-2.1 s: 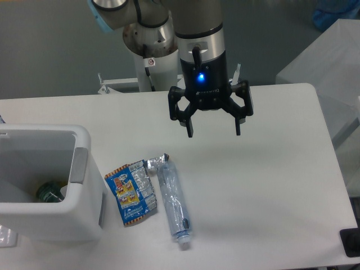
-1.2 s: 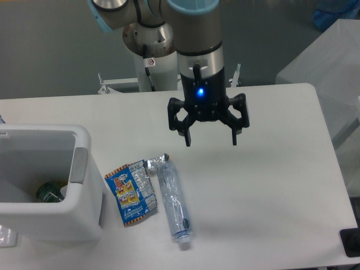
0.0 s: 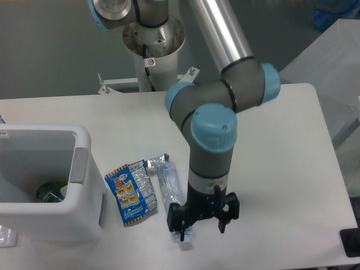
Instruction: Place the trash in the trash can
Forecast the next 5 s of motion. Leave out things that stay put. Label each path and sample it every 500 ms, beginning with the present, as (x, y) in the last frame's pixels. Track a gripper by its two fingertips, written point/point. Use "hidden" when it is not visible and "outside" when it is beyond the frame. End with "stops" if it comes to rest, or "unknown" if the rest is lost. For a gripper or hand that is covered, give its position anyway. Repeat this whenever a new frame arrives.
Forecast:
clear plastic bottle: (174, 201) (174, 201) (174, 201) (174, 201) (174, 201) (174, 201) (174, 201) (174, 201) (174, 201) (175, 201) (186, 201)
gripper: (221, 232)/(184, 240) (204, 244)/(170, 250) (202, 245)/(169, 252) (203, 243)/(171, 249) (201, 243)/(171, 249) (195, 244)/(176, 248) (193, 243)/(176, 247) (192, 243)/(177, 247) (192, 243)/(178, 247) (192, 243)/(179, 247) (210, 247)/(194, 251)

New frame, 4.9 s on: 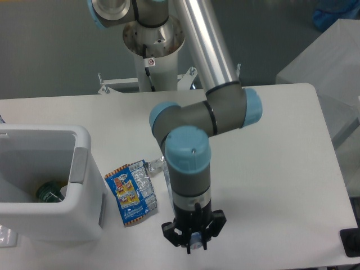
clear plastic bottle: (181, 201) (201, 200) (199, 190) (155, 177) (69, 161) (34, 155) (31, 164) (30, 168) stops
gripper: (203, 246)/(187, 250) (234, 245)/(215, 251) (240, 222)/(219, 230) (179, 204)/(150, 208) (85, 186)/(52, 187) (13, 178)/outside (5, 205)/outside (46, 188)/outside (166, 183)/(119, 190) (194, 175)/(155, 181) (192, 172)/(159, 166)

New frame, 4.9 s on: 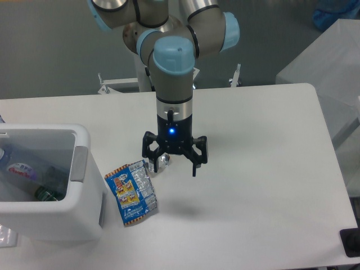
blue snack wrapper: (133, 191) (133, 191) (133, 191) (133, 191) (133, 191) (134, 191) (140, 191) (153, 191) (165, 191) (139, 174) (95, 148)
gripper: (194, 175)/(159, 171) (189, 171)/(157, 164) (187, 163)/(162, 151) (173, 167)/(152, 152) (166, 170)/(154, 161) (160, 165)/(160, 165) (173, 169)/(173, 169) (183, 177)/(183, 177) (181, 161)/(181, 161) (158, 115)/(158, 115) (97, 68)/(97, 68)

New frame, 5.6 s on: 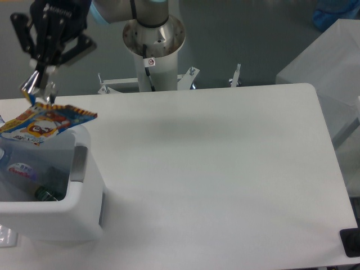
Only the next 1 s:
blue snack wrapper: (45, 119) (32, 141) (31, 162)
gripper: (38, 86)/(38, 86) (20, 115)/(20, 115) (26, 135)/(12, 129)

